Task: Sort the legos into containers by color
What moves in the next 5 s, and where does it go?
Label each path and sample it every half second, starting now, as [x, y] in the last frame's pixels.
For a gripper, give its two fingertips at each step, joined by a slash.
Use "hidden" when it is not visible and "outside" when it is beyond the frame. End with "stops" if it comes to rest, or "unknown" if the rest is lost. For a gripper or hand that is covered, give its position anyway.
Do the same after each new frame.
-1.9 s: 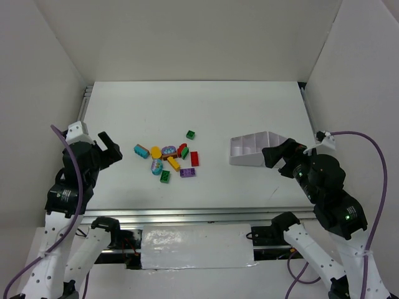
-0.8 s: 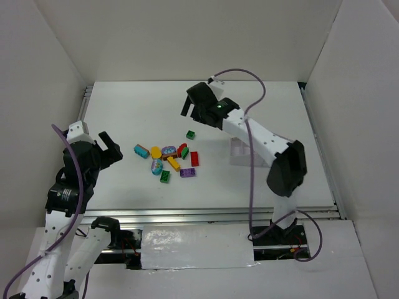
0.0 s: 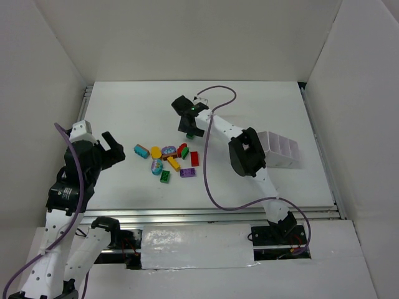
small green square brick: [190, 135] [192, 136] [195, 138] hidden hidden hidden [235, 148] stops
robot's right gripper: [186, 132]/[199, 135] [189, 134]/[195, 135] [197, 134]/[205, 135] [221, 140]/[229, 139] [229, 140]/[236, 139] [231, 139]/[239, 138] [229, 140]/[242, 138] [173, 153]/[193, 152] [156, 172]/[173, 171] [160, 178]/[173, 177] [166, 177]/[174, 176]

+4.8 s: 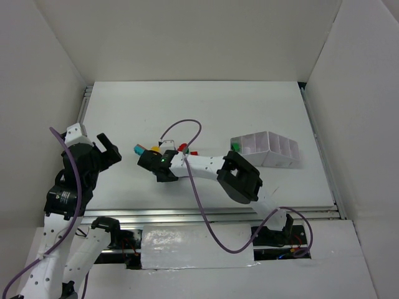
narrow green brick: [185, 153] hidden [185, 153] [185, 153] [185, 153] [185, 153] [185, 153] [185, 153] [196, 156] hidden hidden
red rounded brick: [181, 149] hidden [181, 149] [181, 149] [181, 149] [181, 149] [181, 149] [181, 149] [194, 151] hidden [198, 163]
robot's left gripper: [93, 157]/[115, 147] [95, 157]/[117, 147] [98, 156]/[120, 147] [98, 156]/[120, 147] [114, 150]/[135, 145] [170, 144]/[188, 147] [176, 146]/[190, 151] [178, 149]/[188, 152] [191, 147]/[200, 154] [197, 158]/[203, 169] [196, 161]/[202, 171]
robot's right gripper: [165, 178]/[172, 177] [180, 152]/[189, 151] [233, 141]/[241, 141] [231, 144]/[244, 143] [223, 141]/[246, 142] [222, 155]/[242, 155] [223, 159]/[243, 158] [222, 159]/[242, 159] [226, 148]/[241, 155] [197, 162]/[211, 165] [196, 163]/[202, 164]

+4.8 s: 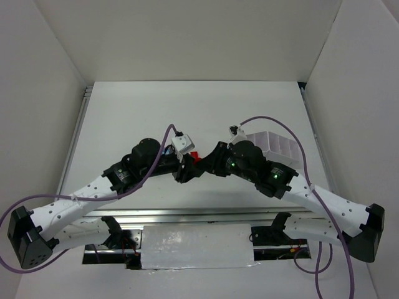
narrow green brick: hidden hidden [208, 191] [205, 191] [202, 190] [201, 189] [203, 180] hidden [236, 147] [236, 147] hidden
red rounded brick: [198, 162] [200, 164] [202, 179] [200, 184] [197, 184] [195, 183] [192, 173] [178, 161] [171, 161] [170, 164] [178, 177]
robot's left gripper: [197, 161]/[202, 171] [195, 157]/[205, 175] [195, 177]/[193, 201] [200, 182]/[200, 196] [198, 185]/[198, 194] [197, 184]/[197, 193] [195, 179]/[196, 187] [174, 156]/[180, 162] [169, 166]/[176, 172] [169, 167]/[176, 174] [181, 178]/[184, 186]
robot's right gripper: [197, 164]/[201, 165] [194, 165]/[200, 164] [206, 183]/[207, 176] [203, 186]/[202, 179] [198, 190]/[197, 173] [200, 192]/[197, 179] [198, 183]/[198, 176] [218, 147]/[225, 146] [233, 139]/[241, 139] [230, 138]/[244, 139] [204, 156]/[214, 149]

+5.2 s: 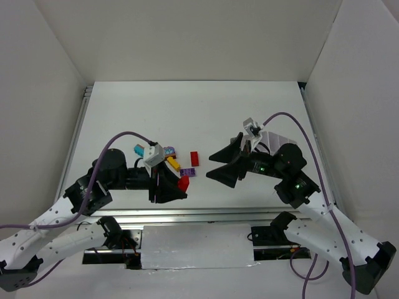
red rounded brick: [183, 184] [189, 188] [189, 186] [222, 160] [245, 142] [247, 144] [246, 147] [246, 147] hidden hidden [246, 147]
red rectangular brick: [195, 159] [195, 159] [195, 159] [195, 159] [195, 159] [195, 159] [195, 159] [195, 159] [196, 159] [197, 152] [236, 140]
robot's left gripper: [186, 186]/[187, 195] [193, 190]/[192, 199] [192, 181]/[193, 201] [159, 151]/[178, 160] [138, 163]/[161, 168] [138, 163]/[161, 168] [140, 163]/[162, 168] [122, 163]/[146, 162] stops
robot's right gripper: [206, 172]/[208, 157] [191, 192]/[190, 177] [189, 185]/[189, 178] [208, 154]/[214, 151] [244, 130]/[252, 131] [245, 132]/[253, 132] [240, 134]/[257, 135] [199, 142]/[215, 140] [191, 160]/[202, 159] [193, 154]/[200, 154] [233, 134]/[241, 135]

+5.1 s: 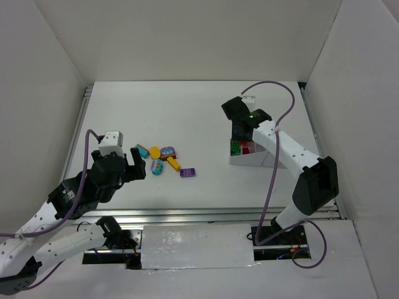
red rectangular brick: [244, 138] [247, 146] [247, 148] hidden [247, 148] stops
robot's left gripper: [120, 163]/[144, 162] [121, 162]/[145, 162] [120, 162]/[145, 161] [110, 164]/[135, 160] [111, 164]/[136, 160] [112, 164]/[137, 160] [113, 164]/[138, 160] [114, 163]/[138, 160] [115, 163]/[139, 160] stops
robot's right gripper: [239, 138]/[247, 138] [245, 139]/[254, 139] [231, 140]/[252, 140] [194, 159]/[215, 156] [178, 176]/[198, 172] [178, 177]/[197, 173] [185, 176]/[200, 172] [226, 142]/[242, 143] [255, 137]/[271, 142] [258, 126]/[270, 137] [258, 133]/[269, 144]

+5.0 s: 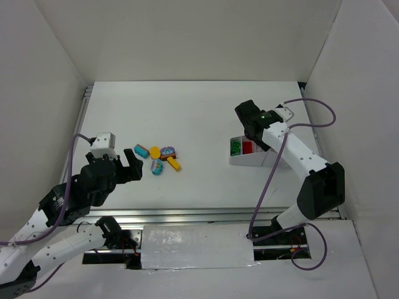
purple printed piece on brown base: [168, 153] [168, 153] [168, 153] [168, 153] [168, 153] [168, 153] [167, 153] [170, 150] [182, 150] [196, 152] [197, 161]
long yellow brick: [174, 164] [174, 164] [174, 164] [174, 164] [174, 164] [173, 164] [165, 168] stops
robot's left gripper: [118, 163]/[141, 161] [118, 163]/[142, 162] [118, 163]/[142, 162] [109, 165]/[133, 160] [110, 165]/[134, 160] [110, 164]/[135, 161] [112, 163]/[136, 160] [111, 163]/[136, 160] [114, 162]/[138, 160] [173, 154]/[191, 153] [188, 153]/[201, 152]
robot's right gripper: [258, 133]/[269, 144] [256, 134]/[270, 147] [246, 132]/[263, 146] [180, 146]/[201, 144] [160, 159]/[173, 143] [167, 159]/[174, 142] [161, 156]/[168, 141] [169, 154]/[173, 144] [186, 148]/[195, 141] [193, 154]/[204, 149] [191, 158]/[203, 153]

